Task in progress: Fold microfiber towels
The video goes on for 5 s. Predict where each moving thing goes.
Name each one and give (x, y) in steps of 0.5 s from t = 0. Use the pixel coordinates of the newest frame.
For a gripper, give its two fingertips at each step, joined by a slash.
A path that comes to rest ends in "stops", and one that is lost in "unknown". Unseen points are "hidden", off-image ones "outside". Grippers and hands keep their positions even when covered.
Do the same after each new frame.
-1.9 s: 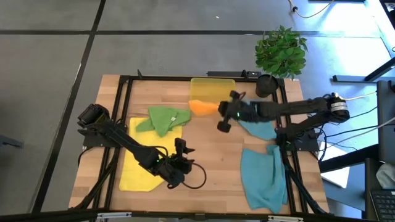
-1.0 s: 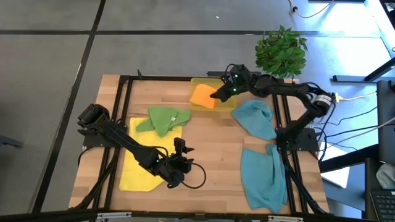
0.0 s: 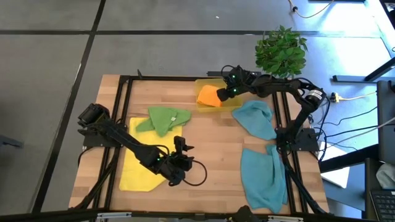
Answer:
robot's left gripper: (194, 147)/(193, 156) (194, 148)/(193, 157) (194, 149)/(193, 158) (194, 150)/(193, 159) (194, 150)/(193, 159) (194, 150)/(193, 159) (193, 151)/(192, 161) (193, 150)/(192, 160) (193, 150)/(193, 159) (189, 153)/(189, 162) (188, 135)/(188, 144)
robot's right gripper: (218, 96)/(219, 96) (217, 95)/(220, 93) (220, 94)/(227, 89) (219, 101)/(221, 97) (226, 94)/(227, 93) (231, 91)/(231, 91) (220, 102)/(220, 102) (216, 108)/(216, 107) (216, 107)/(216, 107) (236, 96)/(236, 95) (242, 93)/(242, 93)

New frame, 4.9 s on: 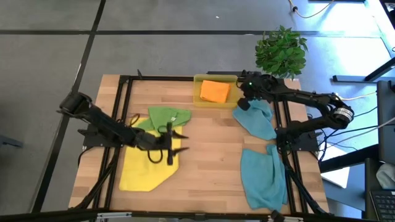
folded orange towel: (215, 91) (212, 91) (204, 92) stops
yellow plastic bin: (216, 91) (213, 91) (204, 91) stops
robot's left gripper: (189, 138)/(189, 147) (188, 133)/(189, 142) (187, 134)/(188, 143) (185, 132)/(187, 141) (184, 138)/(186, 147) (185, 137)/(187, 145) (189, 150)/(189, 160) (186, 159)/(186, 169) (185, 158)/(185, 168) (187, 154)/(187, 164) (186, 154)/(187, 164)
robot's right gripper: (244, 93)/(244, 93) (236, 95)/(236, 95) (229, 94)/(229, 94) (227, 106)/(227, 106) (221, 139)/(221, 138) (212, 144)/(213, 141) (195, 155)/(195, 147) (186, 166)/(184, 158) (180, 170)/(178, 162) (176, 170)/(174, 162) (178, 170)/(177, 170)

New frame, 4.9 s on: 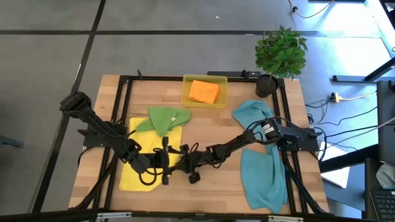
yellow towel: (151, 154) (162, 155) (174, 156) (183, 157) (181, 156) (180, 155) (180, 154) (180, 154) (180, 154) (181, 154) (181, 150)
green towel: (163, 120) (169, 124) (174, 129) (177, 131) (166, 121) (160, 116) stops
robot's left gripper: (186, 154)/(187, 164) (186, 154)/(186, 164) (186, 153)/(186, 162) (186, 137)/(188, 145) (162, 119)/(166, 125) (166, 116)/(170, 122) (191, 163)/(189, 172) (197, 187)/(194, 195) (197, 184)/(194, 192) (195, 190)/(195, 190) (192, 167)/(192, 167)
robot's right gripper: (176, 168)/(176, 165) (183, 166)/(183, 165) (198, 149)/(198, 149) (204, 155)/(204, 155) (206, 160)/(206, 160) (208, 147)/(208, 146) (208, 141)/(208, 141) (208, 141)/(208, 140) (208, 141)/(208, 140) (209, 141)/(209, 141) (209, 146)/(209, 144)

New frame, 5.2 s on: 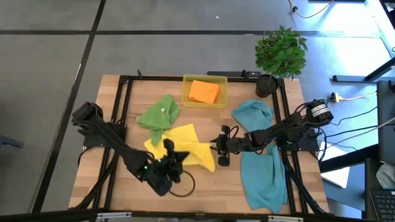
yellow towel: (181, 147) (179, 141) stops
robot's left gripper: (188, 152)/(188, 152) (173, 123)/(173, 123) (171, 118)/(171, 118) (172, 119)/(172, 119) stops
robot's right gripper: (210, 149)/(210, 143) (210, 147)/(211, 138) (212, 149)/(212, 140) (209, 159)/(208, 151) (202, 156)/(201, 149) (205, 154)/(203, 149) (206, 153)/(204, 147) (201, 152)/(200, 146) (197, 156)/(195, 150) (192, 159)/(191, 155) (191, 158)/(191, 158)

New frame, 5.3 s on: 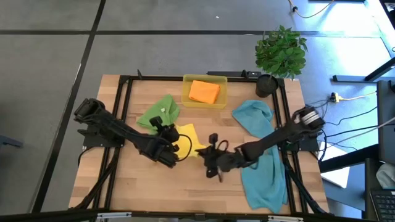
yellow towel: (181, 141) (193, 138) (200, 158) (204, 169) (205, 160) (207, 158) (207, 157) (208, 157) (208, 156) (208, 153) (209, 150)
green towel: (159, 116) (164, 116) (166, 117) stops
robot's left gripper: (174, 124)/(174, 124) (178, 123)/(178, 123) (171, 155)/(171, 155) (169, 145)/(169, 145) (177, 129)/(177, 129) (185, 128)/(185, 128) (186, 129)/(186, 129) (186, 130)/(186, 130) (187, 130)/(187, 130) (187, 131)/(187, 131) (188, 121)/(188, 121)
robot's right gripper: (196, 151)/(196, 151) (216, 136)/(216, 136) (233, 158)/(233, 158) (231, 153)/(231, 153) (230, 133)/(230, 133) (234, 129)/(234, 128) (231, 129)/(233, 125) (230, 129)/(231, 122) (233, 126)/(234, 120) (231, 125)/(231, 124) (232, 114)/(232, 113)

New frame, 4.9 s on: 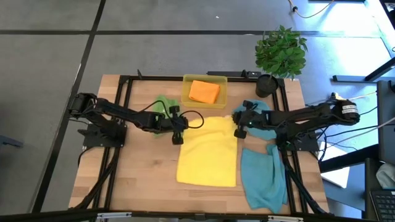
yellow towel: (209, 152) (210, 146) (211, 144) (211, 140) (211, 143) (211, 147) (211, 151) (211, 154) stops
robot's left gripper: (187, 124)/(187, 124) (186, 114)/(186, 114) (185, 116)/(185, 116) (183, 109)/(183, 109) (185, 126)/(185, 126) (184, 151)/(184, 151) (183, 164)/(183, 164) (182, 170)/(182, 170) (183, 171)/(182, 174) (188, 159)/(186, 164) (184, 138)/(184, 143)
robot's right gripper: (232, 116)/(232, 116) (234, 110)/(234, 110) (234, 112)/(234, 112) (235, 106)/(235, 106) (232, 120)/(232, 120) (234, 147)/(234, 147) (237, 162)/(237, 162) (237, 168)/(237, 168) (237, 171)/(236, 165) (232, 162)/(233, 155) (230, 142)/(232, 138)

